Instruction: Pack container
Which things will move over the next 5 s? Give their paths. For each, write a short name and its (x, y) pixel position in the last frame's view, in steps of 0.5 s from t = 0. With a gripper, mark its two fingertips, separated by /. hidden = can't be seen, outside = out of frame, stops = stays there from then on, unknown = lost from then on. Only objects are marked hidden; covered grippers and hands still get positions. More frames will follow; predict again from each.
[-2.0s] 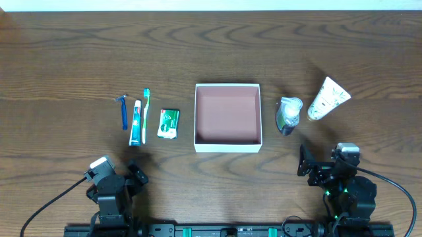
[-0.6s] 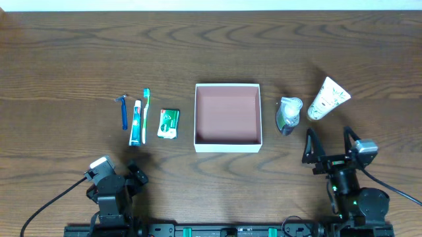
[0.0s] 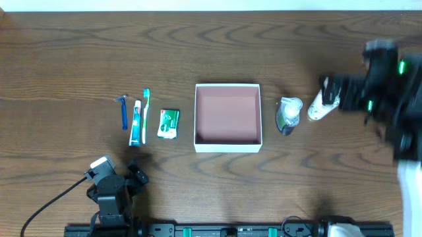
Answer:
white lotion tube: (328, 99) (328, 99) (329, 98) (331, 97) (306, 92) (262, 86) (247, 90) (248, 94) stops
robot's right gripper: (321, 76)/(360, 77) (316, 71)/(344, 72) (322, 86)/(344, 84) (334, 91)/(334, 91) (325, 48)/(325, 48) (243, 67)/(243, 67) (244, 81)/(244, 81) (244, 80)/(265, 74) (290, 69)/(327, 66) (282, 98)/(310, 96) (284, 108)/(303, 107)

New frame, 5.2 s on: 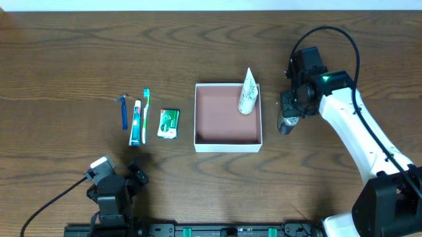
clear pump bottle: (289, 115) (291, 123) (267, 115) (245, 117) (251, 122) stops
robot's left gripper: (103, 176)/(133, 161) (103, 176)/(133, 161) (103, 176)/(133, 161) (103, 176)/(133, 160) (104, 176)/(133, 160) (103, 176)/(133, 161) (102, 173)/(133, 160) (111, 152)/(142, 142) (106, 99)/(140, 93) (102, 114)/(127, 108) (114, 109)/(125, 107)
robot's right gripper: (286, 108)/(300, 107) (289, 115)/(301, 114) (266, 107)/(280, 104) (241, 107)/(254, 105) (239, 111)/(262, 108) (280, 80)/(319, 85) (363, 66)/(396, 92) stops

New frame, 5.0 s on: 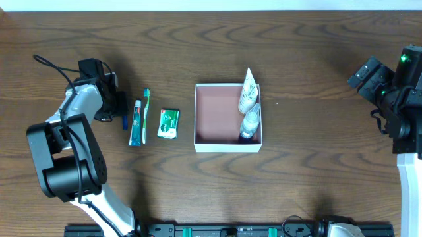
blue razor: (123, 111) (126, 109) (160, 95) (211, 112) (214, 121) stops
teal toothpaste tube: (136, 123) (136, 123) (136, 123) (136, 123) (136, 123) hidden (136, 123) (135, 124) (134, 121) (180, 111) (215, 115)
robot's left gripper: (114, 109)/(125, 107) (121, 112)/(122, 112) (170, 81)/(171, 81) (216, 106)/(217, 106) (211, 113)/(221, 113) (152, 91)/(177, 90) (116, 110)/(138, 108) (124, 114)/(139, 113) (130, 121)/(135, 121) (186, 81)/(189, 81) (223, 105)/(225, 105)

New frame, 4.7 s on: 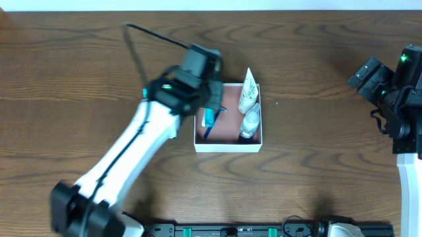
blue razor: (215, 120) (214, 120) hidden (210, 103) (210, 103) (210, 103) (210, 103) (210, 103) hidden hidden hidden
teal toothpaste tube: (210, 105) (218, 122) stops
green and white toothbrush: (147, 115) (147, 115) (147, 115) (147, 115) (147, 115) (147, 118) (162, 96) (203, 105) (210, 118) stops
robot's left gripper: (215, 89)/(217, 89) (219, 109)/(227, 109) (206, 96)/(222, 98) (133, 95)/(153, 92) (141, 110)/(156, 108) (148, 115)/(149, 115) (164, 87)/(165, 87) (207, 96)/(207, 96) (215, 109)/(215, 109) (208, 107)/(219, 108) (147, 89)/(164, 87)

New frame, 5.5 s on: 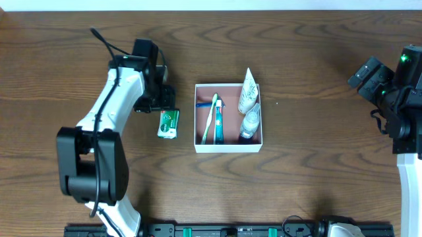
green soap packet: (168, 124) (170, 125) (171, 124) (186, 112) (213, 106) (222, 128) (228, 132) stops
robot's left gripper: (155, 107)/(175, 107) (165, 121)/(184, 123) (170, 125)/(181, 125) (173, 95)/(186, 97) (210, 108)/(223, 111) (206, 109)/(225, 113) (159, 86)/(184, 88) (114, 79)/(158, 81) (76, 117)/(123, 112) (91, 157)/(127, 147) (112, 168)/(144, 161)

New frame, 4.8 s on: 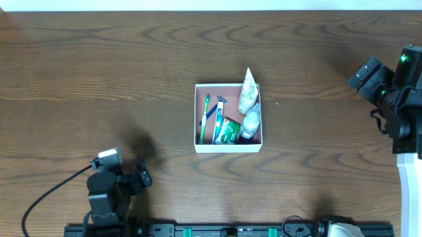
robot's right gripper: (362, 67)/(396, 92) (362, 67)/(396, 93) (362, 67)/(396, 92) (362, 70)/(396, 96) (334, 117)/(374, 123) (303, 143)/(337, 141) (302, 144)/(335, 142) stops

